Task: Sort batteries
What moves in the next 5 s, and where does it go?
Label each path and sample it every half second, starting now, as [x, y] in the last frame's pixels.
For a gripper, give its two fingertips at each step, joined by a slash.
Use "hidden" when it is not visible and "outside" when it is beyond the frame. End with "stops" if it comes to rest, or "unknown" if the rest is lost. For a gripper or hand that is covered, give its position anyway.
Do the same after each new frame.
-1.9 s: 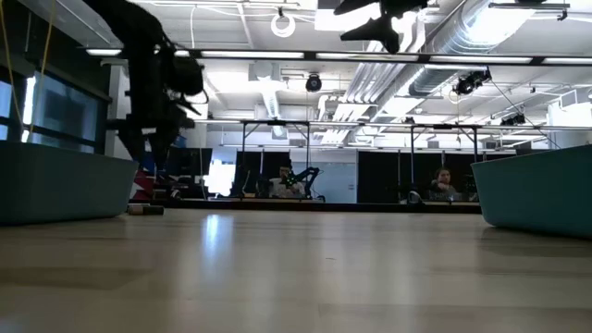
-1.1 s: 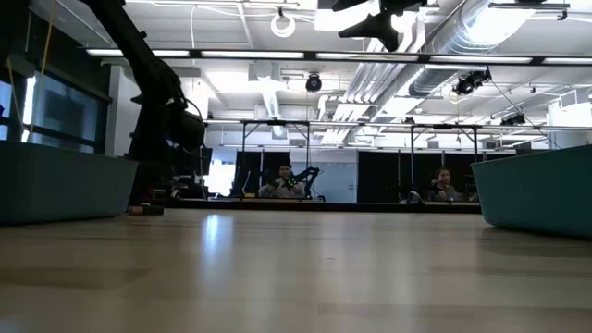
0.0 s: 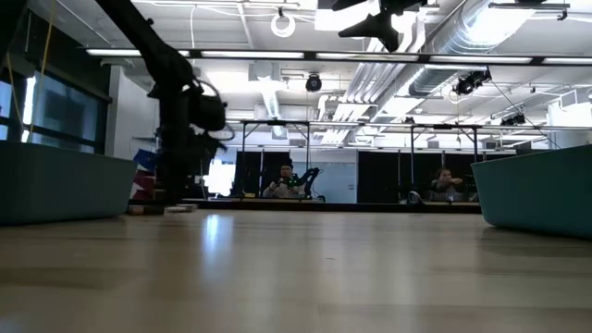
silver battery: [183, 207] [222, 210] [233, 211] [243, 212] [243, 214] [240, 214] [237, 214] hidden hidden hidden hidden
silver battery: [178, 209] [220, 210] [231, 212] [240, 213] stops
robot's left gripper: [172, 202]/[175, 202] [213, 193]/[218, 192] [246, 189]/[242, 187] [253, 203]/[256, 201] [248, 210]/[253, 211] [236, 215]/[238, 217] [239, 203]/[240, 203] [304, 48]/[305, 45] outside stops
robot's right gripper: [333, 9]/[339, 33] [333, 5]/[338, 30] [333, 6]/[338, 31] [334, 9]/[340, 33] [334, 9]/[340, 34] [334, 9]/[340, 34] [342, 39]/[347, 61] [324, 15]/[324, 43] outside outside outside

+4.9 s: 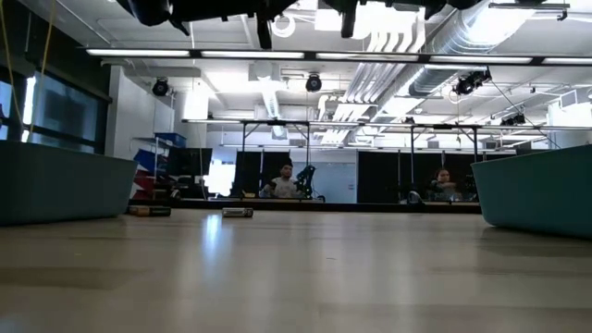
robot's left gripper: outside outside outside [311, 30]/[312, 9] [309, 40]/[310, 20] [310, 36]/[312, 19] outside outside outside outside [293, 9]/[295, 9]
robot's right gripper: outside outside outside [367, 19]/[367, 23] [521, 152]/[522, 154] [441, 63]/[442, 67] outside outside outside outside outside/[331, 5]

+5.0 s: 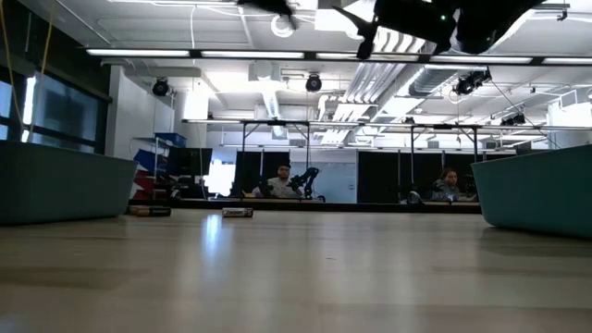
silver battery: [238, 213] [238, 213] [238, 213] [238, 213] [238, 213] [238, 213] [232, 196] [163, 136] [74, 93] hidden hidden
robot's left gripper: [293, 9]/[295, 9] [98, 111]/[100, 109] [32, 182]/[35, 181] [47, 153]/[62, 150] [260, 84]/[266, 74] [246, 195]/[254, 191] [240, 219]/[243, 220] [210, 111]/[211, 110] [66, 134]/[69, 132] [61, 171]/[70, 168] [67, 145]/[85, 138]
robot's right gripper: outside/[331, 5] [340, 0]/[336, 20] outside/[338, 1] outside outside outside outside outside outside/[336, 9] stops

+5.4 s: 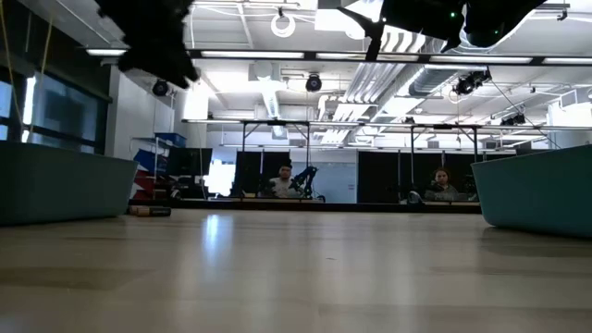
black and copper battery: [154, 211] [154, 211] [154, 211] [171, 196] [254, 114] hidden hidden hidden hidden hidden hidden
robot's left gripper: [186, 86]/[194, 80] [186, 172]/[199, 167] [169, 199]/[180, 201] [162, 218]/[165, 219] [252, 133]/[254, 132] outside outside outside outside [303, 3]/outside [303, 4]/outside
robot's right gripper: outside/[337, 6] outside outside outside outside/[342, 11] outside outside outside outside [537, 32]/[538, 34] outside

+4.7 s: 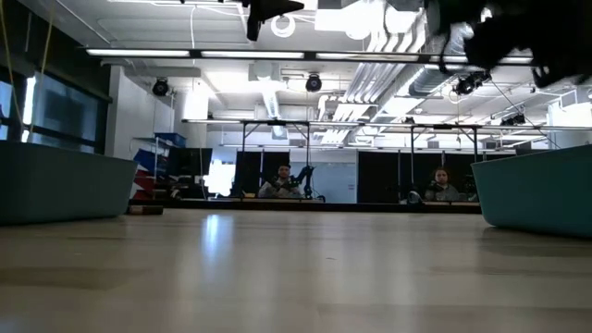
teal plastic bin: [546, 191] [546, 191] [543, 192] [546, 192] [553, 192] [561, 191] stops
robot's left gripper: [303, 4]/outside [303, 4]/outside [303, 5]/outside [302, 7]/outside [302, 7]/outside [302, 7]/outside [250, 51]/[257, 43] [177, 136]/[189, 134] [159, 179]/[165, 180] [165, 193]/[164, 189] [155, 214]/[155, 213]
robot's right gripper: outside outside [559, 194]/[554, 195] [580, 222]/[574, 223] outside/[575, 216] outside/[571, 162] [514, 61]/[500, 72] [360, 19]/[366, 36] [356, 20]/[360, 39] [375, 20]/[378, 38] [376, 22]/[381, 39]

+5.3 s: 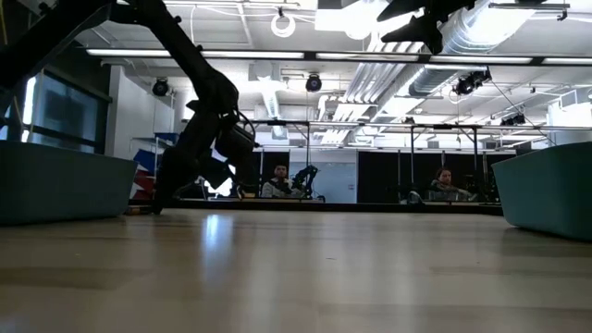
robot's left gripper: [155, 216]/[155, 216] [176, 201]/[178, 201] [127, 206]/[138, 206] [127, 215]/[133, 215] [199, 199]/[200, 199] [321, 41]/[321, 39] outside outside stops
robot's right gripper: [376, 22]/[381, 40] [376, 22]/[381, 40] [376, 22]/[381, 40] [376, 22]/[381, 39] [386, 12]/[390, 29] [366, 24]/[368, 44] outside outside outside outside outside

